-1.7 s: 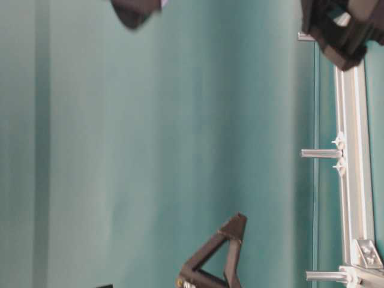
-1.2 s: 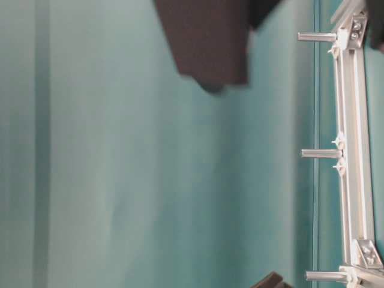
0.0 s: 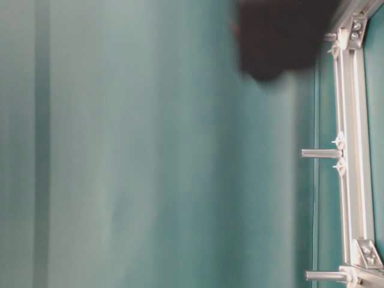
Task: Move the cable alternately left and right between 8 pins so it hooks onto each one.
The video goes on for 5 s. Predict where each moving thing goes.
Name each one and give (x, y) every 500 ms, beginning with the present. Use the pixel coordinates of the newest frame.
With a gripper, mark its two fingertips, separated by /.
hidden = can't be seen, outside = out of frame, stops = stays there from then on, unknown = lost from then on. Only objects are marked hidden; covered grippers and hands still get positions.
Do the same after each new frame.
robot's right gripper: outside outside (380, 43)/(374, 28) (356, 162)/(353, 146) (378, 244)/(372, 229) outside outside outside outside outside outside

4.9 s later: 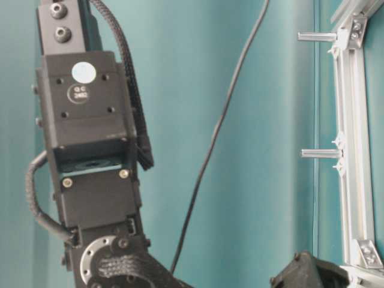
white flat cable: hidden hidden (381, 268) (372, 260) (366, 264) hidden hidden (330, 281) (320, 268) (330, 258) (334, 260)
robot's right gripper: outside outside outside (371, 239)/(366, 221) (356, 279)/(352, 264) outside outside outside/(304, 285) (310, 266)/(307, 252) (323, 252)/(319, 238) (323, 244)/(320, 229)

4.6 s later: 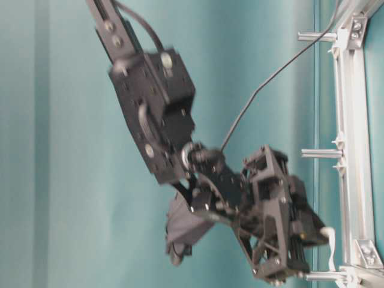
white flat cable: (332, 257) (334, 260) (335, 250) (335, 240) (332, 220) (322, 185) (321, 170) (325, 162) (331, 159) (334, 154) (335, 154)
robot's right gripper: (324, 245)/(321, 230) (326, 258)/(323, 244) outside/(321, 277) (338, 257)/(334, 244) (328, 146)/(323, 136) (307, 72)/(302, 63) (298, 42)/(292, 35) (288, 35)/(281, 30) (299, 28)/(292, 24) (318, 16)/(312, 11) (333, 17)/(329, 12)

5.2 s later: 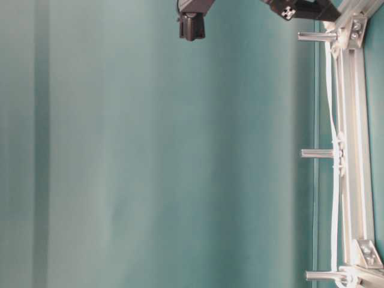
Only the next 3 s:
white flat cable: (335, 154) (335, 154) (335, 149) (335, 165) (335, 183) stops
robot's right gripper: (337, 17)/(333, 12) (339, 15)/(336, 9) (346, 9)/outside outside outside outside outside

